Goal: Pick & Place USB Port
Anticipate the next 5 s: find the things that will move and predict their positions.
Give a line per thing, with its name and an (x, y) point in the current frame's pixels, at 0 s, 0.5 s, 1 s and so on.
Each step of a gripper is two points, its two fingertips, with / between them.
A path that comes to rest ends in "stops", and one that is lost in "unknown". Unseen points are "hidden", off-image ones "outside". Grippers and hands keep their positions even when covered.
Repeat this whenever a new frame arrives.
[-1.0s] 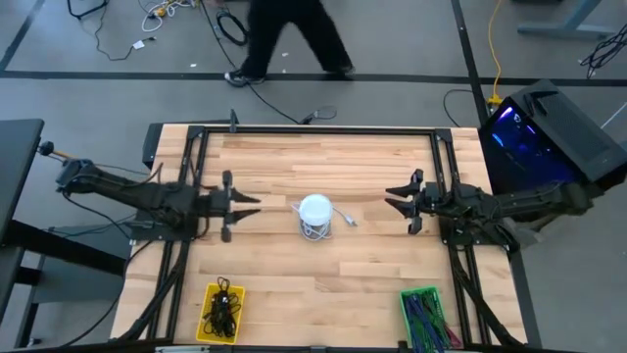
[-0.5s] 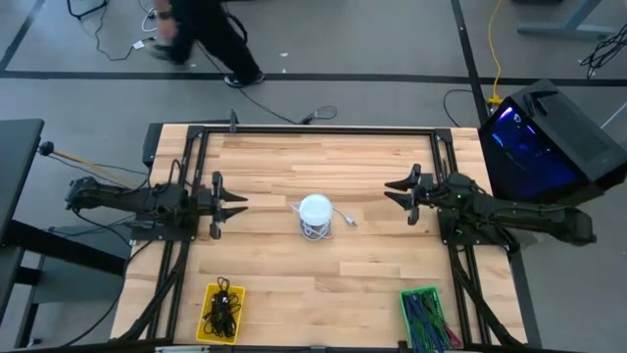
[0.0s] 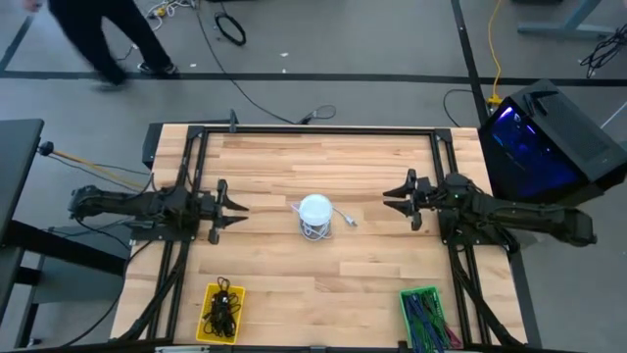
robot's left gripper: (249, 210)/(248, 218) (250, 206)/(249, 213) (248, 203)/(247, 211) (235, 199)/(234, 207) (236, 201)/(235, 209) (243, 207)/(242, 214) (245, 206)/(244, 213) (246, 206)/(245, 214) (246, 199)/(246, 207) (246, 201)/(245, 208) (246, 195)/(246, 203)
robot's right gripper: (384, 202)/(383, 194) (379, 205)/(380, 197) (384, 199)/(385, 190) (394, 196)/(394, 187) (395, 199)/(395, 191) stops

